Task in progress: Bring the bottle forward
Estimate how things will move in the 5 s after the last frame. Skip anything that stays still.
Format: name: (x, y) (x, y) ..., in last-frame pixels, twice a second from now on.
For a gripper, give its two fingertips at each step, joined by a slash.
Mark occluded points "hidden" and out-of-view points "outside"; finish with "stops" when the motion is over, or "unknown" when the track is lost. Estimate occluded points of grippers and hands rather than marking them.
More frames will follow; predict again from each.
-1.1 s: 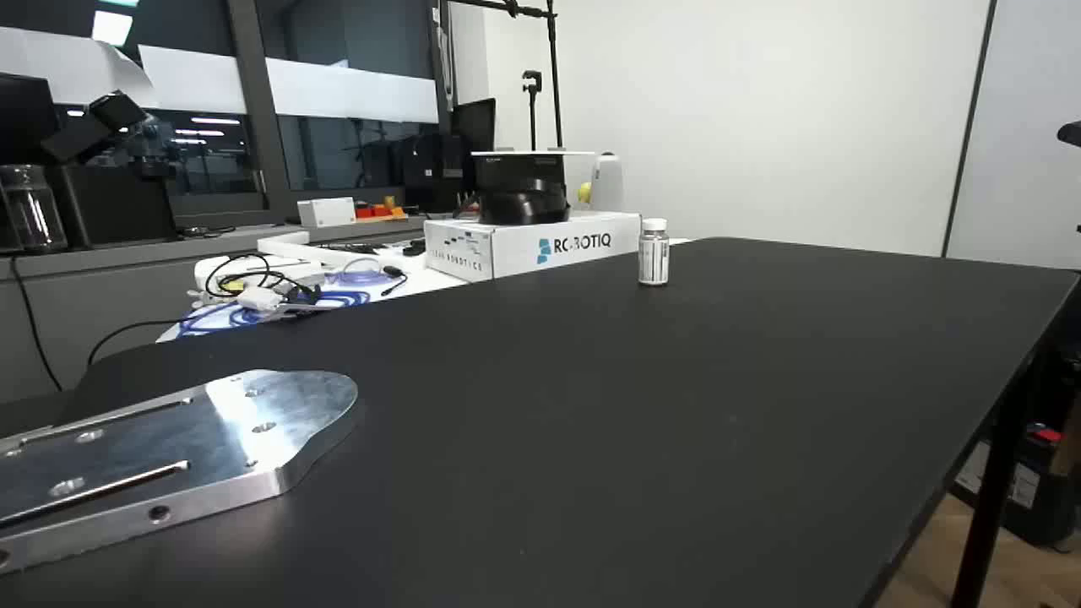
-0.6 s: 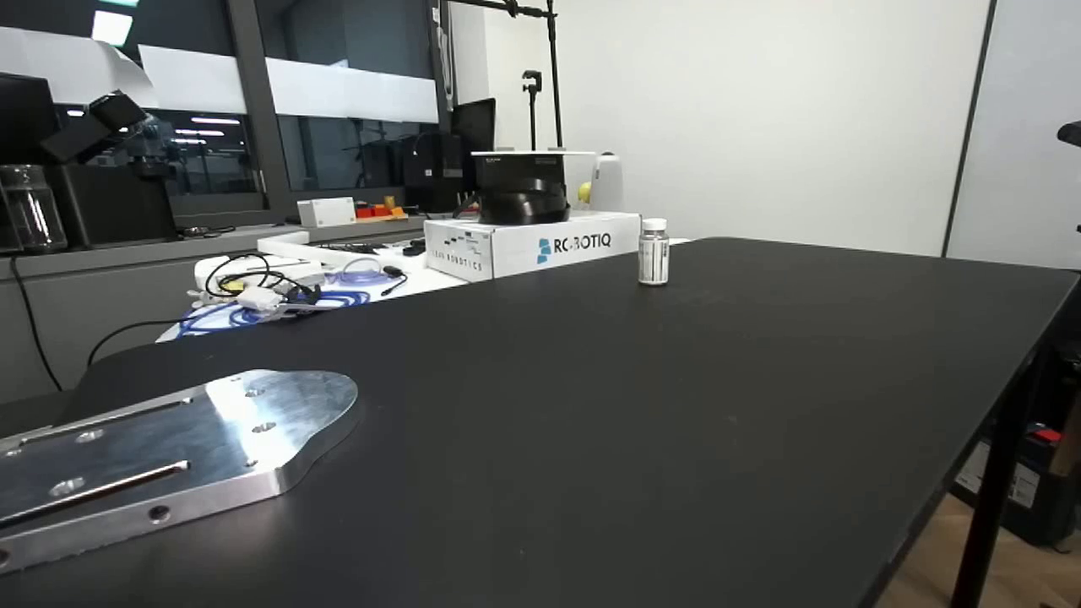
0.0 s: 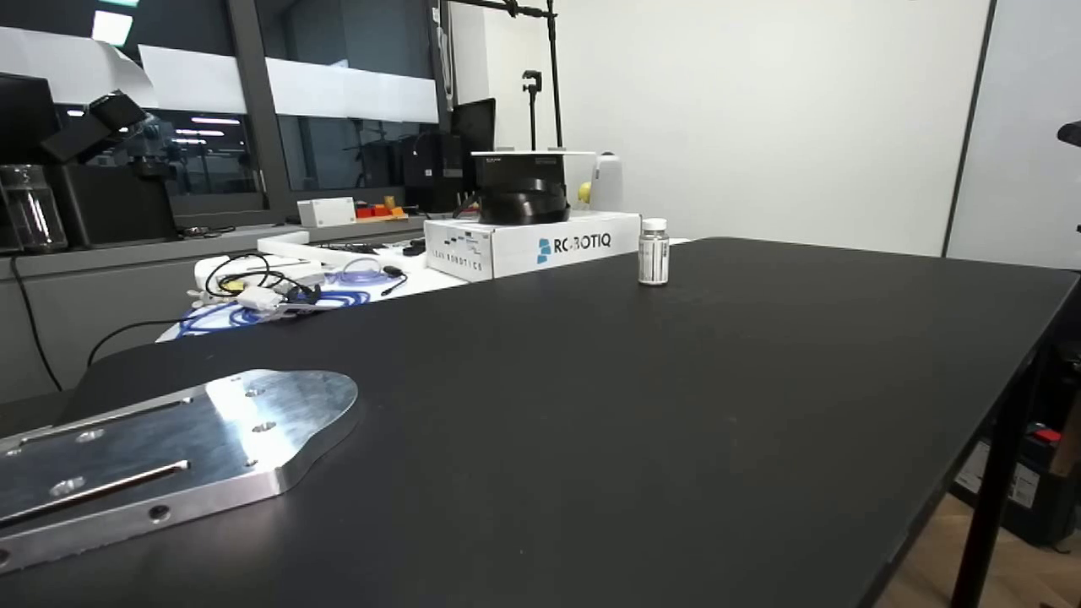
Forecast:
small white-capped bottle: (654, 252) (654, 252) (654, 252) (654, 252) (654, 252) (654, 252) (654, 252) (654, 252) (654, 252) (640, 227) (637, 191)
gripper: outside (793, 53)/(761, 45) (740, 85)/(706, 81) (723, 90)/(688, 86) (674, 130)/(637, 128) (657, 168)/(620, 170) (669, 199)/(632, 205) (678, 224)/(641, 231) (674, 241)/(648, 248) (651, 225)/(630, 228) (645, 179)/(626, 180)

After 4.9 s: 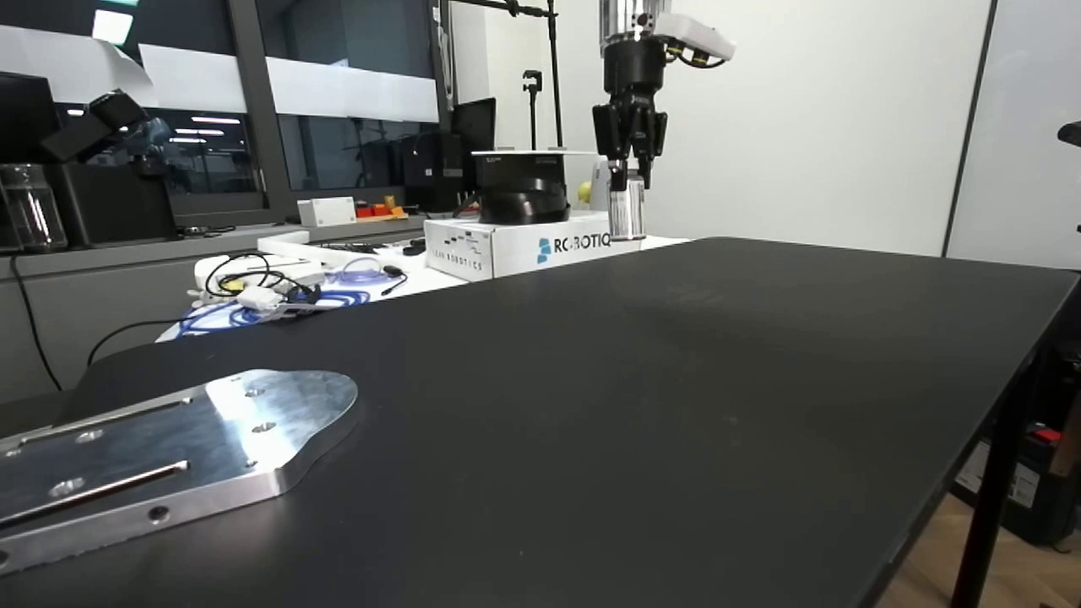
small white-capped bottle: (627, 203) (690, 172) (782, 156) (830, 147) (792, 189) (758, 236) (740, 274) (734, 289) (736, 291) (742, 294) (743, 297)
gripper: (640, 191)/(620, 192) (709, 143)/(698, 140) (827, 129)/(835, 123) (831, 129)/(840, 123) (792, 162)/(798, 164) (755, 224)/(755, 234) (742, 263)/(739, 274) (743, 267)/(738, 279) (746, 270)/(741, 282) (754, 269)/(748, 284) (743, 214)/(732, 227)

